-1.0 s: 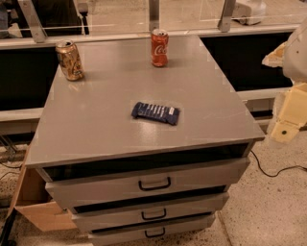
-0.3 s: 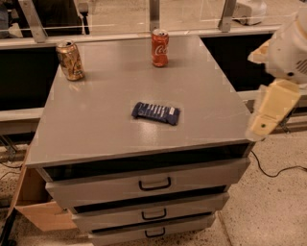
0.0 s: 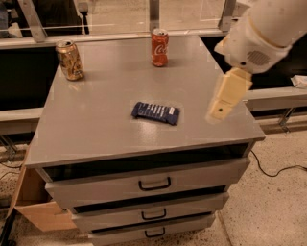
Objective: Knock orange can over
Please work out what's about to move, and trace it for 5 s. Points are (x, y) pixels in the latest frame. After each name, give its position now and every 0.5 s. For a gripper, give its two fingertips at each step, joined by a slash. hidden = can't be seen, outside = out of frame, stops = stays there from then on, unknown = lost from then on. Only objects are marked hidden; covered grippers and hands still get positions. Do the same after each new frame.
orange can: (70, 61) (70, 61) (70, 61) (70, 61) (70, 61) (70, 61) (70, 61) (70, 61) (70, 61) (71, 58) (73, 53)
robot gripper: (211, 120)/(212, 106) (159, 104)/(160, 91) (142, 98)/(142, 86) (125, 95)/(126, 82) (107, 89)/(108, 77) (90, 87)/(92, 75) (71, 85)/(73, 73) (62, 79)/(65, 67) (53, 75)/(59, 61) (57, 68)/(60, 59) (62, 62)/(64, 54)

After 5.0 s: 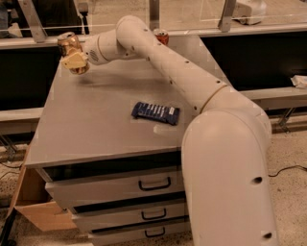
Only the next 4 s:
orange can: (73, 53) (91, 58) (109, 63) (112, 65) (107, 68) (103, 73) (101, 82) (99, 84) (98, 88)
robot gripper: (62, 62)/(64, 54) (83, 70)/(85, 61) (104, 77)/(106, 67) (110, 82)/(111, 71) (107, 85)/(108, 74) (105, 89)/(107, 77) (105, 97)/(106, 82) (109, 98)/(108, 79) (116, 97)/(114, 78)

